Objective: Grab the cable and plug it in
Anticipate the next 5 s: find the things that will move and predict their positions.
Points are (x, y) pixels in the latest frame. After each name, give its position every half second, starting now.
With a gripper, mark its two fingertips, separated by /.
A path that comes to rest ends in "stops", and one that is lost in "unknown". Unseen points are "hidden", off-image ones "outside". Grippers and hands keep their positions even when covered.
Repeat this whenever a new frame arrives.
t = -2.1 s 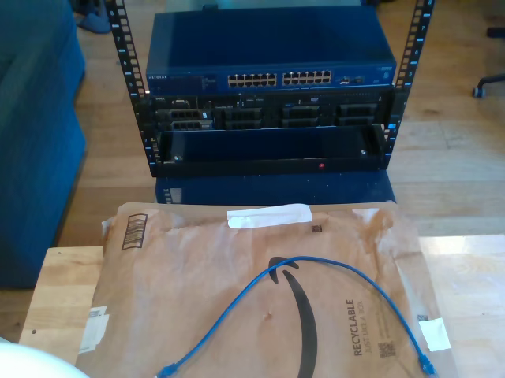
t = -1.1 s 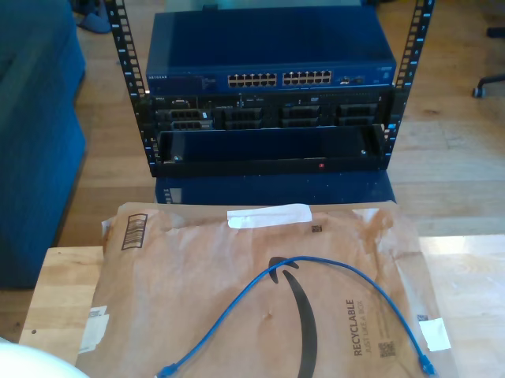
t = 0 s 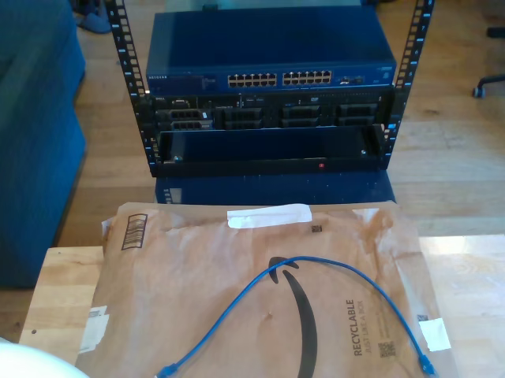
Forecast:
blue ethernet cable: (297, 259) (297, 259) (297, 259) (297, 259) (297, 259) (297, 259) (297, 259) (297, 259) (297, 260) (301, 273) (396, 242)
robot's left gripper: outside outside outside outside outside outside/(19, 343) outside/(35, 350) outside/(36, 351) outside/(35, 351) outside/(34, 340) (139, 288)/(153, 242)
robot's right gripper: outside outside outside outside outside (379, 257)/(401, 305) (262, 301)/(293, 340) (208, 304)/(239, 338) (207, 323)/(233, 355) (209, 317)/(212, 320) (350, 239)/(351, 243)

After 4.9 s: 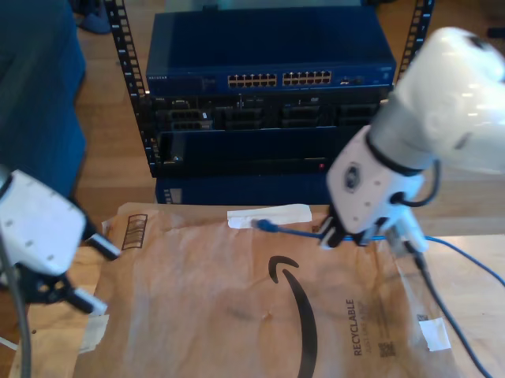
blue ethernet cable: (395, 238) (402, 258) (404, 228) (400, 234) (398, 234) (398, 236) (398, 236) (398, 237) (398, 238) (397, 245) (390, 252)
robot's left gripper: (96, 306)/(111, 257) (238, 215)/(247, 174) (268, 168)/(276, 127) (282, 173)/(292, 138) (287, 173)/(295, 148) (291, 165)/(298, 144) (286, 162)/(292, 146) (288, 155)/(292, 141) (290, 157)/(294, 146) (288, 152)/(289, 148) (271, 165)/(273, 163)
robot's right gripper: (326, 238)/(327, 242) (353, 240)/(354, 245) (367, 204)/(368, 208) (360, 205)/(360, 208) (356, 200)/(357, 204) (357, 203)/(357, 207) (357, 203)/(358, 207) (356, 203)/(357, 207) (356, 202)/(357, 206) (356, 202)/(357, 209) (352, 146)/(358, 201)

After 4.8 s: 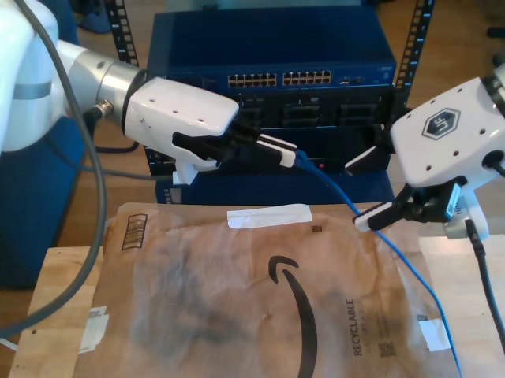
blue ethernet cable: (396, 250) (382, 254) (358, 249) (342, 229) (337, 225) (337, 226) (348, 223) (373, 211) (402, 195) (437, 221) (470, 228)
robot's left gripper: (289, 157)/(290, 154) (244, 164)/(246, 164) (228, 136)/(233, 137) (203, 119)/(208, 120) (200, 119)/(205, 120) (200, 120)/(206, 122) (200, 120)/(206, 122) (180, 119)/(214, 126) (89, 138)/(117, 136) outside outside
robot's right gripper: (355, 170)/(365, 221) (325, 113)/(333, 176) (304, 48)/(308, 131) (240, 77)/(250, 159) (224, 93)/(230, 150) (223, 105)/(227, 139) (221, 115)/(223, 137) (221, 120)/(222, 130) (283, 81)/(282, 90) (351, 79)/(350, 86) (383, 91)/(383, 98)

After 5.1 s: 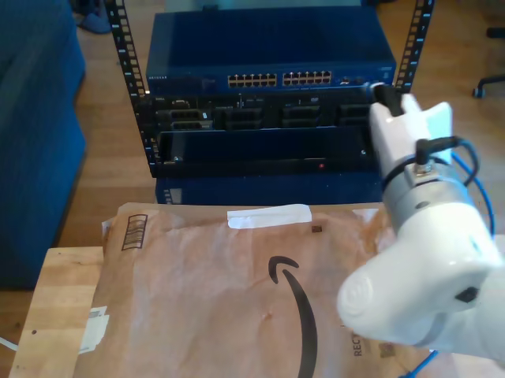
blue ethernet cable: (477, 228) (460, 223) (450, 218) (443, 214) (437, 214) (409, 219) (387, 219) (384, 222) (394, 229) (391, 222) (389, 215)
robot's right gripper: (378, 93)/(379, 99) (331, 97)/(334, 103) (336, 95)/(338, 100) (323, 93)/(325, 98) (317, 95)/(319, 101) (289, 134)/(291, 139) (264, 113)/(267, 117) (273, 125)/(276, 130) (307, 134)/(308, 138) (322, 102)/(321, 107) (342, 104)/(341, 109)

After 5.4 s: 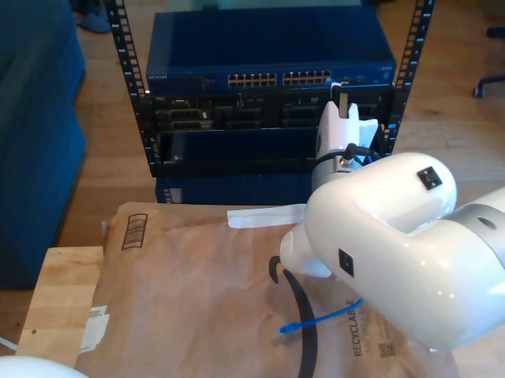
robot's right gripper: (333, 90)/(333, 95) (329, 85)/(328, 89) (334, 85)/(333, 90) (333, 86)/(332, 90) (333, 86)/(332, 91) (332, 85)/(331, 90) (331, 85)/(330, 89) (330, 85)/(329, 89) (330, 85)/(329, 89) (325, 86)/(324, 90) (323, 83)/(322, 87)

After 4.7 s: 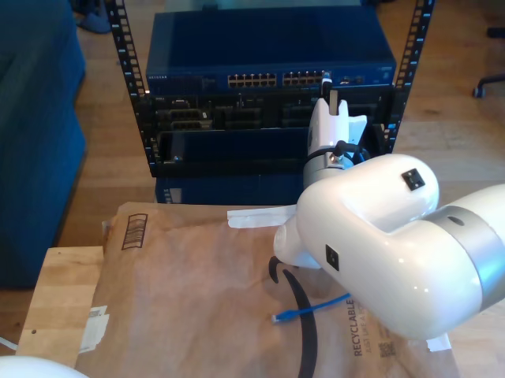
blue ethernet cable: (382, 206) (382, 206) (383, 204) (385, 203) (391, 204) (395, 206) stops
robot's right gripper: (323, 87)/(322, 91) (323, 83)/(323, 87) (329, 81)/(328, 86) (328, 76)/(327, 80) (332, 88)/(329, 102) (336, 117)/(335, 136) (404, 92)/(418, 135) outside outside outside outside

